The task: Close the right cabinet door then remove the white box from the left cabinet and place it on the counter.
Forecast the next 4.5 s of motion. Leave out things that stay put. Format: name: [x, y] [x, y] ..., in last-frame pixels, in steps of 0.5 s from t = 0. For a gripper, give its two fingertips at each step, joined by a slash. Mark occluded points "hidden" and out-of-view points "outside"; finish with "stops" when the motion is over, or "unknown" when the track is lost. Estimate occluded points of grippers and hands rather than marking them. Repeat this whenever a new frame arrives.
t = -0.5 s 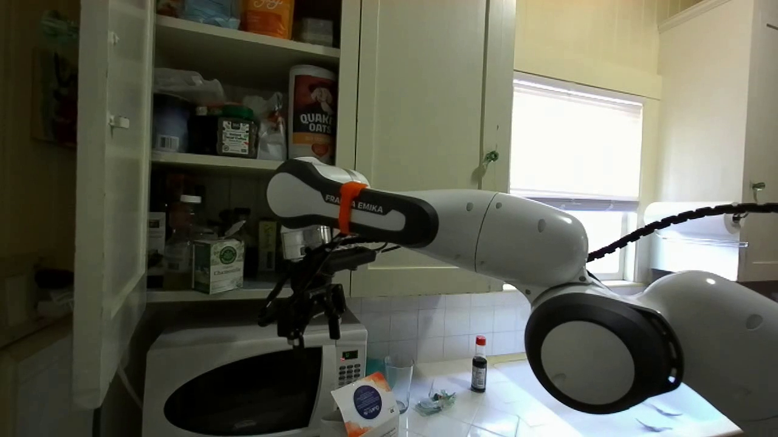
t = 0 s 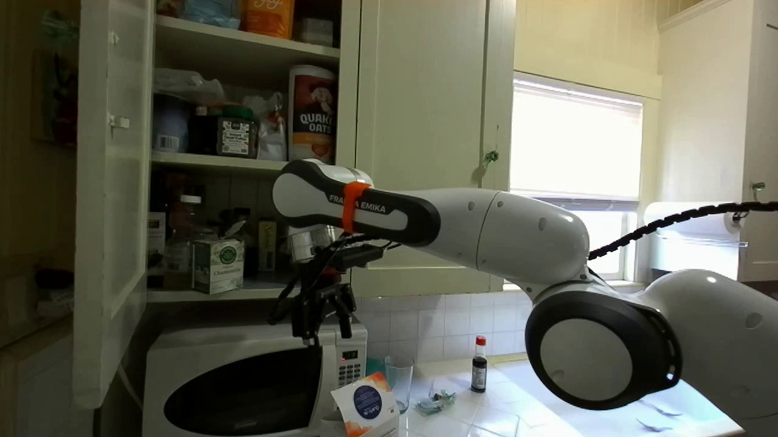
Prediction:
gripper: [347, 337]/[319, 356] [328, 348]/[294, 365] [288, 382]/[237, 397] [236, 422]/[166, 431] outside outside [285, 381]/[215, 411] [269, 355]/[203, 370] [294, 345]/[231, 363] [338, 297]/[286, 309]

